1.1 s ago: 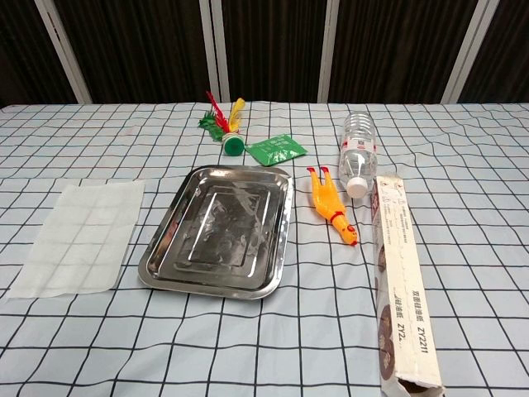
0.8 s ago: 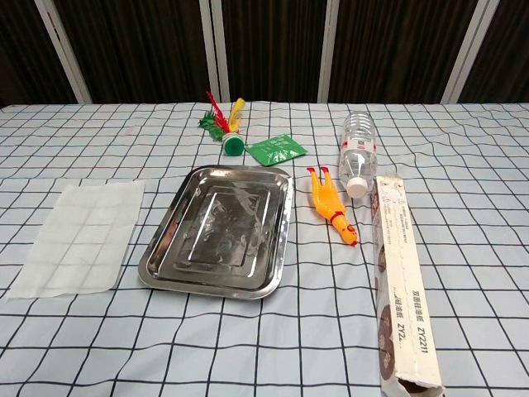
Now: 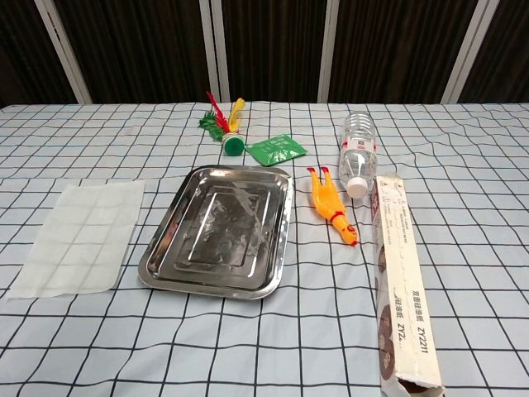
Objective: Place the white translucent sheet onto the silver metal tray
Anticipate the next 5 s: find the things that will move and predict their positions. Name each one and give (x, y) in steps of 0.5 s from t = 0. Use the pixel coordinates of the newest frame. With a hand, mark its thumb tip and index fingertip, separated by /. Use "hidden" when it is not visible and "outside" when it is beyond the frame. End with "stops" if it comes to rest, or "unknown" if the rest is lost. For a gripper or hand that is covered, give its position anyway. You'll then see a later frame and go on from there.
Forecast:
white translucent sheet: (83, 237) (83, 237) (84, 237) (86, 236) (87, 235) (90, 234) (93, 230) (98, 226) (86, 219) (120, 173) (217, 137)
five-fingered robot hand: outside (0, 273)/(2, 226) (6, 291)/(42, 244) (17, 294)/(54, 247) (22, 291)/(57, 247) (31, 283)/(63, 246) (40, 275)/(58, 248) (52, 265)/(49, 256) (41, 250)/(34, 242) (97, 154)/(87, 147) (182, 84)/(169, 78)

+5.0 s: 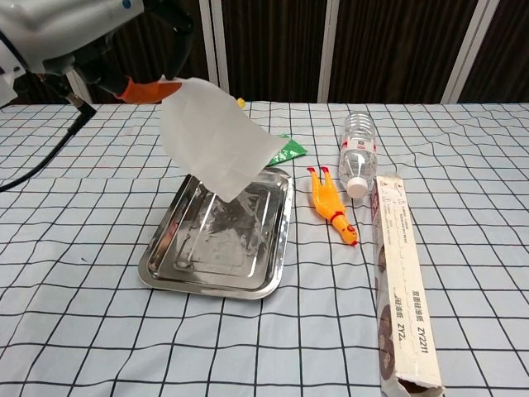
white translucent sheet: (217, 137) (194, 207) (204, 224) (209, 227) (208, 230) (210, 231) (210, 231) (210, 231) (210, 231) (221, 230) (223, 230)
five-fingered robot hand: (182, 84)/(169, 78) (145, 197)/(141, 189) (157, 230)/(154, 224) (160, 238)/(161, 232) (155, 243)/(161, 236) (136, 251)/(198, 188) (133, 246)/(192, 205) (167, 249)/(218, 219) (182, 258)/(230, 231) (194, 262)/(241, 235) (195, 258)/(242, 230)

